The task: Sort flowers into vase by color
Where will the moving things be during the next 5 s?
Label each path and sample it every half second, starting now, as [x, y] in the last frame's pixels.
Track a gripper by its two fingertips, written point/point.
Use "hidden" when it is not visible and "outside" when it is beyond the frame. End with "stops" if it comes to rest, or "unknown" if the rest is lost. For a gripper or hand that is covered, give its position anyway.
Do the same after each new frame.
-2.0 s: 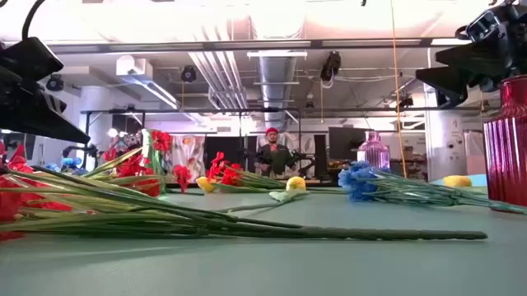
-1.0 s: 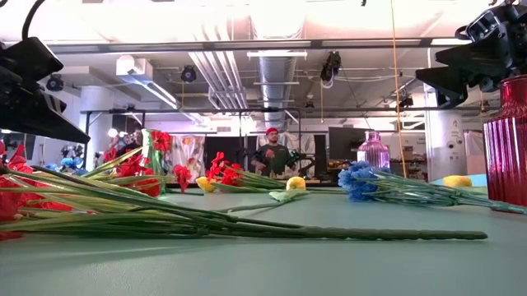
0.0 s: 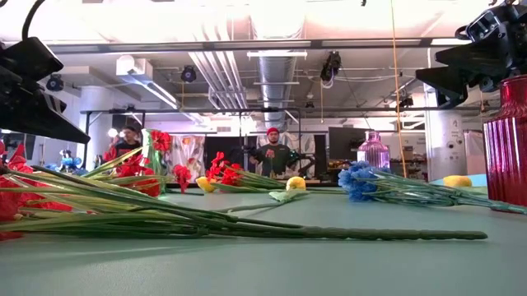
robot's left gripper: [88, 142]/[88, 142] [88, 142]/[88, 142] [92, 85]/[92, 85] outside outside outside outside outside outside outside outside
robot's right gripper: [435, 65]/[419, 82] [435, 65]/[418, 82] [435, 65]/[418, 82] [428, 33]/[416, 61] [393, 29]/[391, 56] [366, 41]/[373, 64] [347, 59]/[358, 80] [328, 65]/[343, 87] [356, 91]/[378, 102] [377, 137]/[409, 142] [384, 175]/[414, 173]

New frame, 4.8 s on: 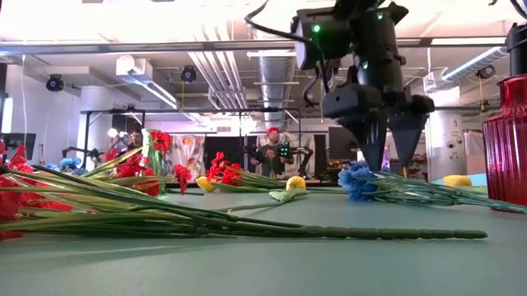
blue flower bunch: [408, 187] [406, 188] [396, 185] [376, 167] [334, 92] [338, 8] [374, 8] [411, 7] [442, 7] [463, 7] [484, 8]
robot's right gripper: [381, 159]/[410, 159] [384, 191]/[412, 186] [371, 189]/[387, 189] [341, 164]/[347, 166] [299, 65]/[302, 67] outside outside outside outside outside outside

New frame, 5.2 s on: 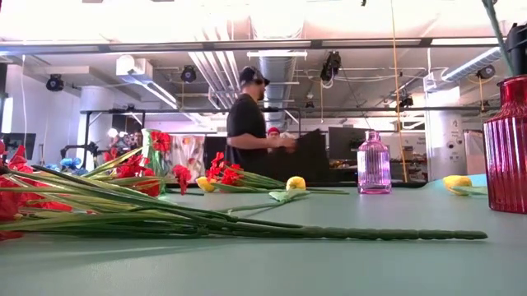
blue flower bunch: [492, 8] [489, 18] [487, 27] [485, 35] [487, 37] stops
robot's left gripper: outside outside outside outside outside [41, 54]/[41, 54] [49, 123]/[52, 119] [69, 165]/[80, 171] [71, 178]/[81, 188] [76, 194]/[84, 201] [78, 190]/[78, 190]

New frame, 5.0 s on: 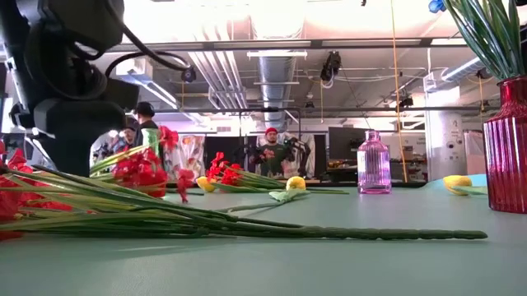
red flower bunch: [127, 173] [153, 95] [211, 67] [268, 40] [326, 12] [332, 22] [337, 31] [341, 44] [345, 60] [345, 80] [344, 88]
robot's left gripper: [78, 190]/[78, 190] [141, 95]/[141, 95] outside outside outside [326, 2]/[326, 2] [334, 21]/[334, 21] [339, 35]/[339, 35] [347, 52]/[347, 51] [350, 70]/[356, 63] [353, 92]/[364, 79]

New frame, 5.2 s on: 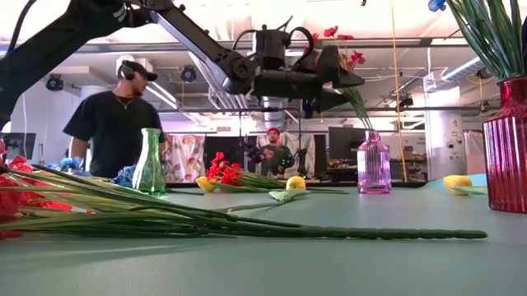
robot's left gripper: [354, 97]/[366, 81] [338, 113]/[351, 96] [297, 119]/[308, 104] [239, 106]/[248, 88] [215, 100]/[229, 76] [239, 116]/[260, 97] [244, 174]/[271, 176] [250, 187]/[278, 192] [259, 196]/[284, 201] [269, 195]/[294, 200] [273, 203]/[281, 205]

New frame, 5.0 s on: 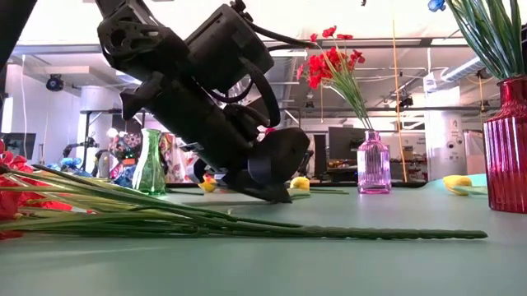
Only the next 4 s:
yellow tulip: [280, 194] [280, 147] [271, 104] [236, 119] [217, 189] [221, 195] [225, 194] [231, 166] [233, 61]
robot's left gripper: [273, 203]/[281, 205] [281, 178]/[281, 178] [257, 98]/[257, 98] [193, 133]/[193, 133] [163, 199]/[163, 199] [200, 186]/[199, 190] [212, 208]/[213, 217] [223, 180]/[223, 180] [268, 5]/[268, 5]

